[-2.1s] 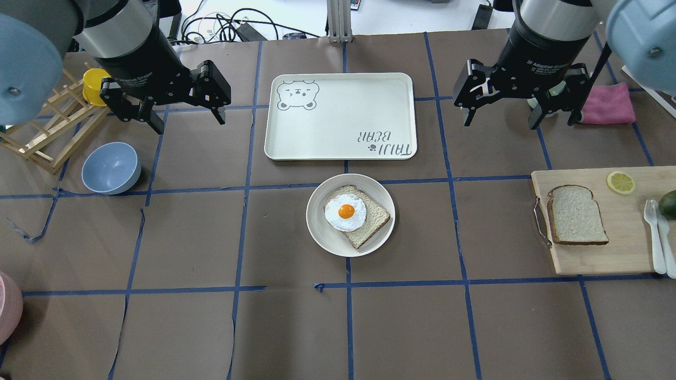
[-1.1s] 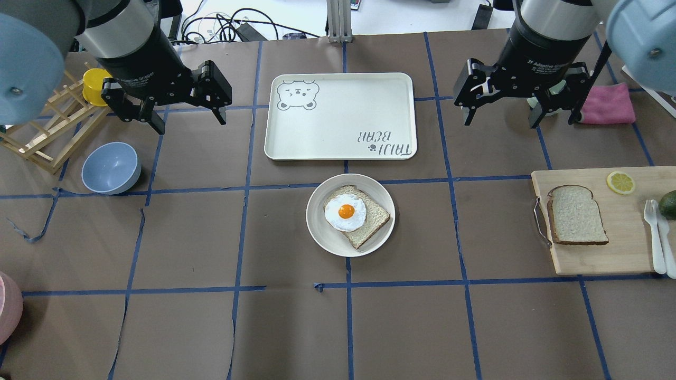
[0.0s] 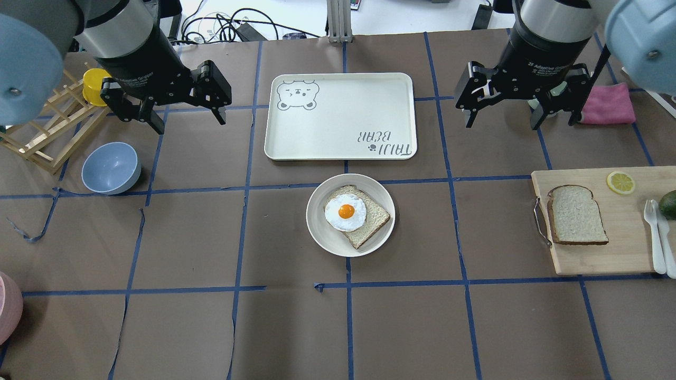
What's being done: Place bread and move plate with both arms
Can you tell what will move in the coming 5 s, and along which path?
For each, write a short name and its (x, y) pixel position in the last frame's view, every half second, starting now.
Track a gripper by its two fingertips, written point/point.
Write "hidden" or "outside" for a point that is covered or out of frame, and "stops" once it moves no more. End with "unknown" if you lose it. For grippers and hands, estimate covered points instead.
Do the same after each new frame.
robot's right gripper: (470, 123)/(530, 125) (471, 123)/(531, 125) (471, 123)/(531, 125) (472, 128)/(531, 131) (475, 129)/(532, 132) (491, 143)/(544, 150) (513, 153)/(560, 161) (521, 158)/(564, 165) (526, 164)/(566, 172) (539, 179)/(568, 186) (542, 189)/(568, 194)

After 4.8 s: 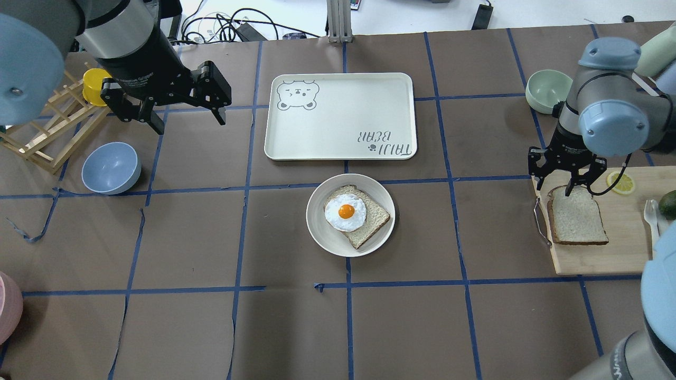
plain bread slice: (577, 215) (577, 215) (577, 215) (576, 215) (575, 212) (574, 206) (574, 197) (570, 192) (531, 189) (477, 193) (405, 194)
robot's right gripper: (540, 186)/(567, 192) (544, 193)/(567, 197) (549, 199)/(558, 201) (552, 197)/(556, 197) (556, 193)/(558, 194) (566, 182)/(568, 182) (572, 171)/(574, 172) (570, 168)/(572, 168) (528, 162)/(530, 163) (461, 166)/(463, 167) (388, 168)/(389, 169)

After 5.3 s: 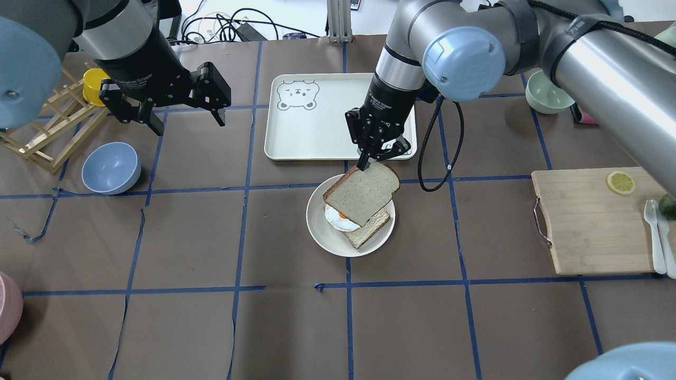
plain bread slice: (362, 192) (355, 200) (351, 205) (351, 206) (355, 201) stops
robot's left gripper: (164, 130)/(220, 121) (163, 130)/(220, 121) (163, 130)/(220, 121) (166, 128)/(222, 119) (167, 129)/(223, 120) (167, 134)/(223, 125) (164, 139)/(221, 131) (168, 146)/(223, 138) (185, 168)/(236, 160) (237, 202)/(280, 194) (267, 228)/(303, 213)
robot's right gripper: (364, 167)/(365, 168) (353, 173)/(354, 174) (351, 178)/(353, 179) (352, 180)/(353, 181) (357, 173)/(358, 174) (361, 164)/(375, 174) (396, 127)/(434, 142) (442, 123)/(492, 126) (457, 127)/(511, 125) (465, 123)/(521, 120) (463, 110)/(519, 107)

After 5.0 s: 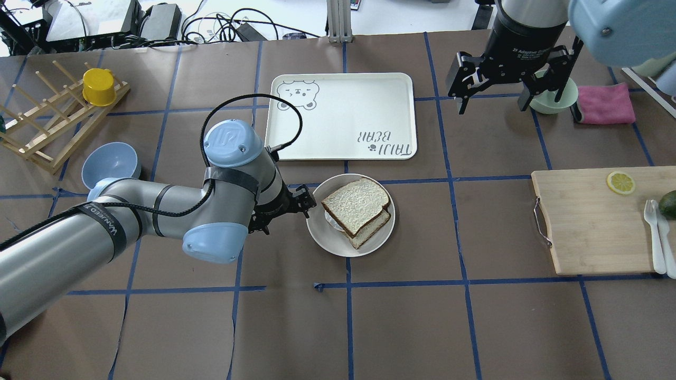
plain bread slice: (356, 205) (356, 205) (356, 204) (350, 196) (351, 178) (351, 162) (344, 116) (345, 101) stops
round white plate: (351, 215) (351, 215) (350, 215) (345, 206) (345, 189) (345, 171) (339, 123) (339, 108) stops
bread slice with fried egg: (356, 216) (356, 216) (356, 216) (352, 207) (351, 190) (351, 173) (344, 127) (344, 111) stops
robot's left gripper: (266, 227)/(302, 212) (282, 235)/(314, 217) (296, 231)/(312, 221) (303, 220)/(307, 218) (303, 195)/(305, 195) (298, 167)/(299, 166) (295, 125)/(296, 124) (298, 111)/(300, 110) (301, 115)/(302, 114) (284, 115)/(309, 105) (257, 114)/(298, 98)

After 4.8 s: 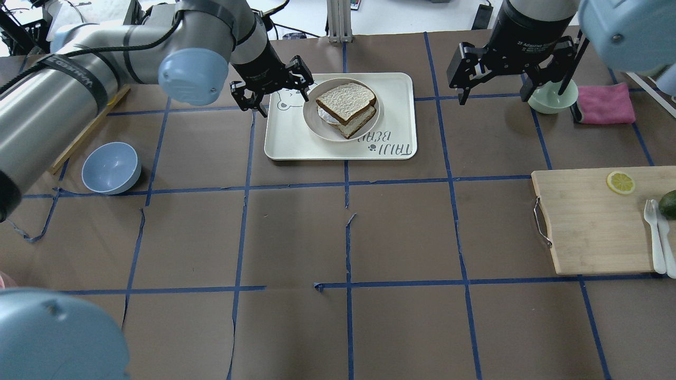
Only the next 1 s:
robot's left gripper: (266, 112)/(303, 97) (236, 133)/(285, 117) (213, 146)/(266, 142)

